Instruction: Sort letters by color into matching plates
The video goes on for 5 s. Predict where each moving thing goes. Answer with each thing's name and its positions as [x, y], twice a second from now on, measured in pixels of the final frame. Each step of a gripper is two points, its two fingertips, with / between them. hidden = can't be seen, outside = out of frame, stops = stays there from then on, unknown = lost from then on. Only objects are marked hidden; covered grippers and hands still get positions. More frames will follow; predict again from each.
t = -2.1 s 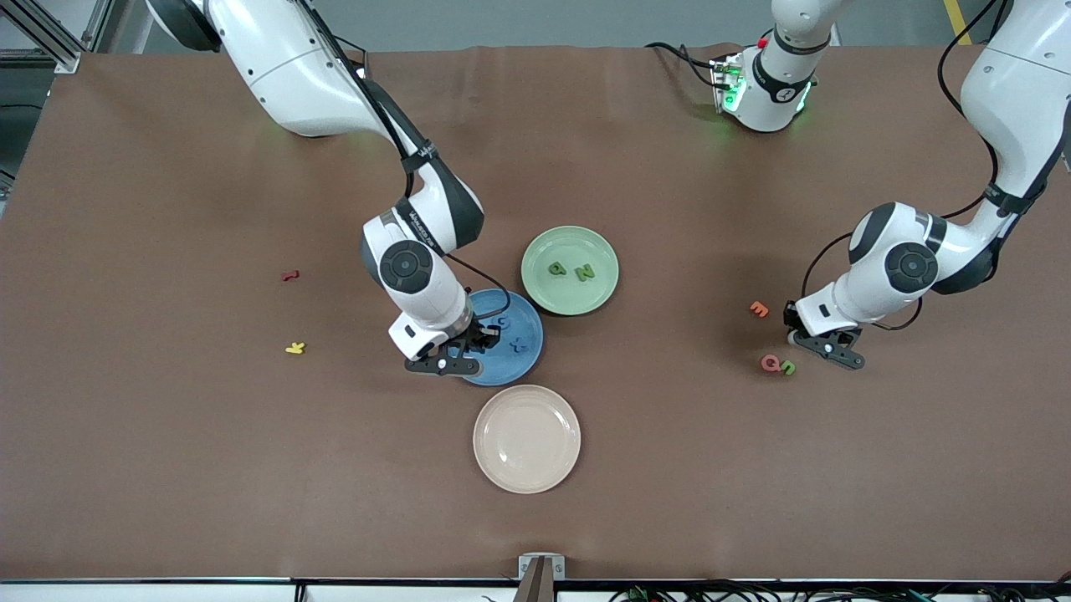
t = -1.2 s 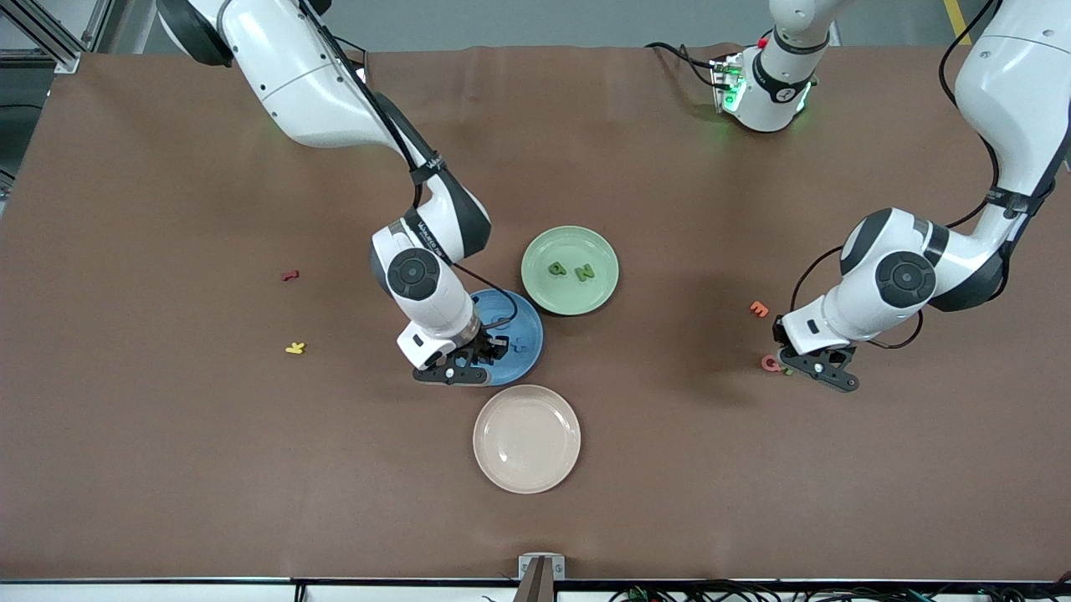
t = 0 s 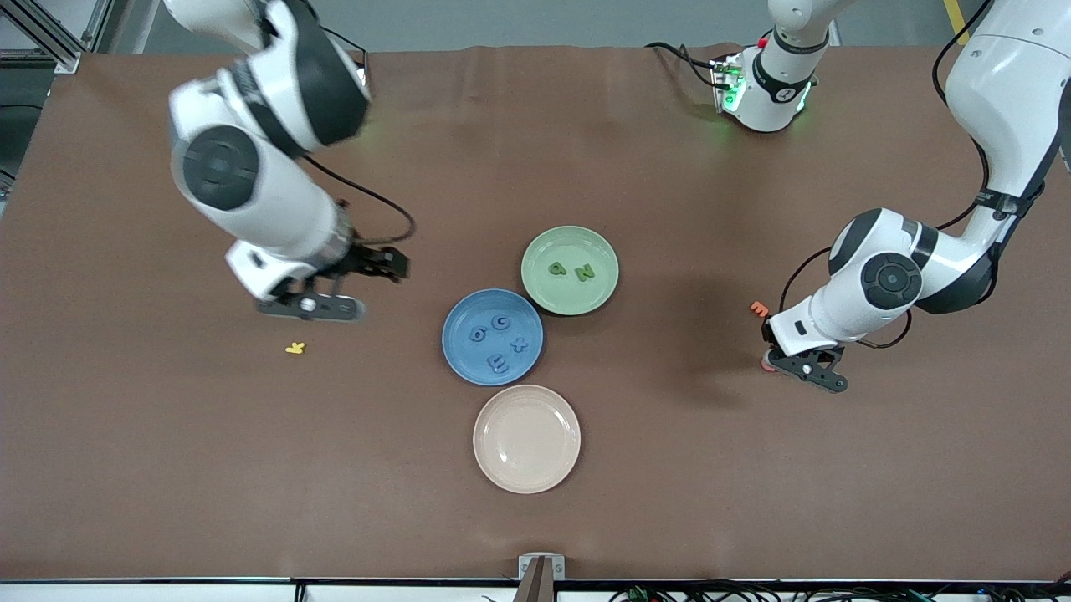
robot's left gripper: [773, 348]/[790, 355] [761, 347]/[777, 354] [741, 344]/[758, 350] [721, 340]/[739, 345] [680, 328]/[698, 331] [622, 299]/[639, 300] [573, 263]/[589, 261] [550, 246]/[575, 240] [557, 279]/[599, 266] [624, 324]/[667, 308] [701, 367]/[742, 344]
robot's right gripper: [334, 271]/[392, 274] [221, 244]/[280, 245] [134, 242]/[192, 245] [80, 237]/[143, 241] [41, 234]/[108, 240] [38, 234]/[106, 240] [38, 234]/[106, 240] [32, 233]/[101, 240] [27, 234]/[99, 239] stops

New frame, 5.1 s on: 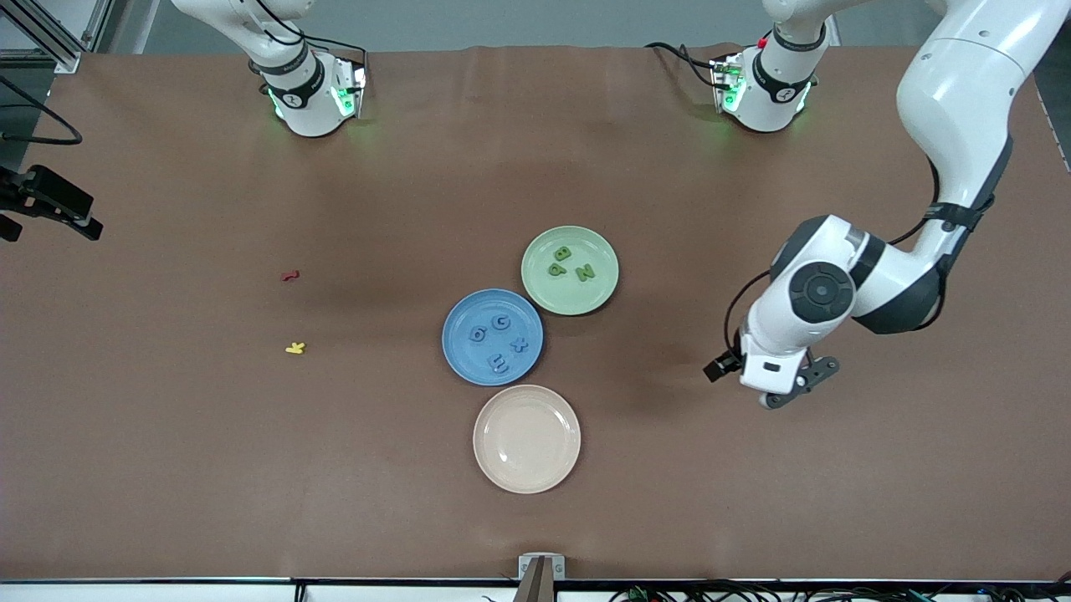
robot's left gripper: [716, 372]/[756, 347] [761, 383]/[797, 354] [764, 383]/[801, 354] [772, 385]/[809, 358] [783, 388]/[818, 359] [800, 389]/[828, 362] [784, 380]/[806, 359] [783, 379]/[801, 363] [786, 375]/[795, 368] [789, 378]/[799, 371] [768, 370]/[779, 364]

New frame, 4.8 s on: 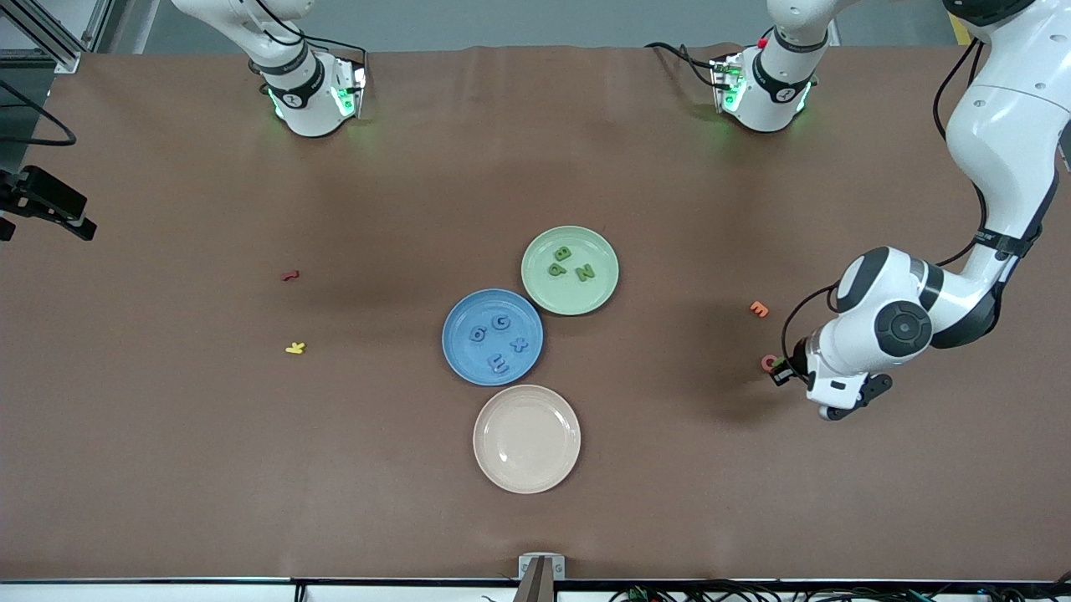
robot's left gripper: [777, 372]/[787, 366] [750, 359]/[761, 354] [705, 334]/[717, 329] [603, 286]/[614, 279] [569, 265]/[579, 258] [562, 275]/[576, 265] [556, 307]/[590, 281] [604, 366]/[644, 344] [644, 383]/[689, 364] [708, 393]/[760, 378] [760, 354]/[820, 342]

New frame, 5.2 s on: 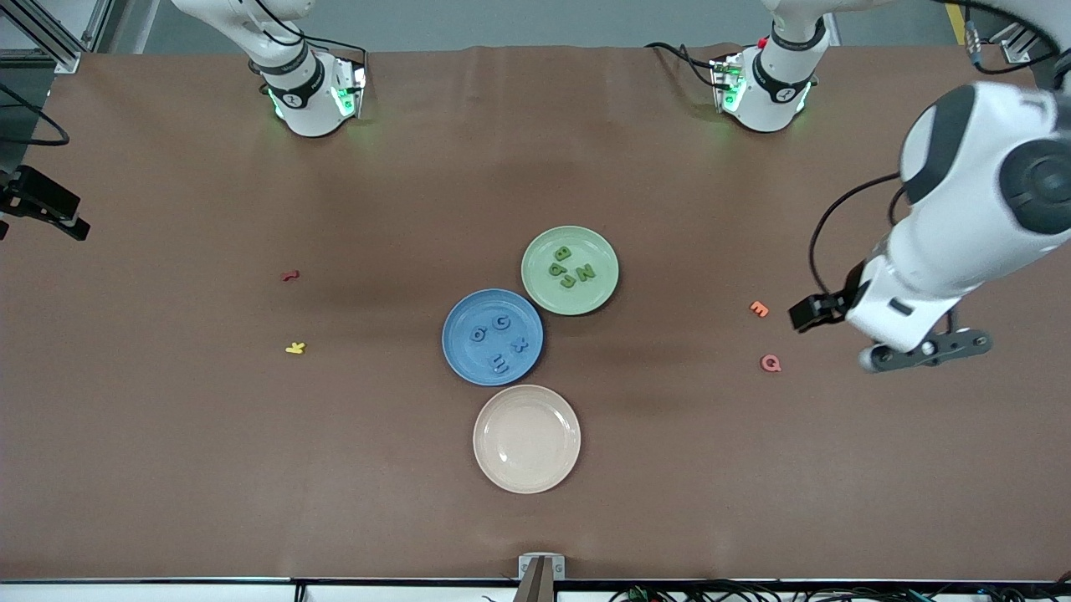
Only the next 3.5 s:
robot's left gripper: [799, 328]/[860, 317] [853, 268]/[922, 262] [856, 220]/[924, 214] [857, 202]/[924, 196] [848, 205]/[915, 199] [861, 199]/[930, 194] [881, 191]/[953, 186] [894, 186]/[965, 181]

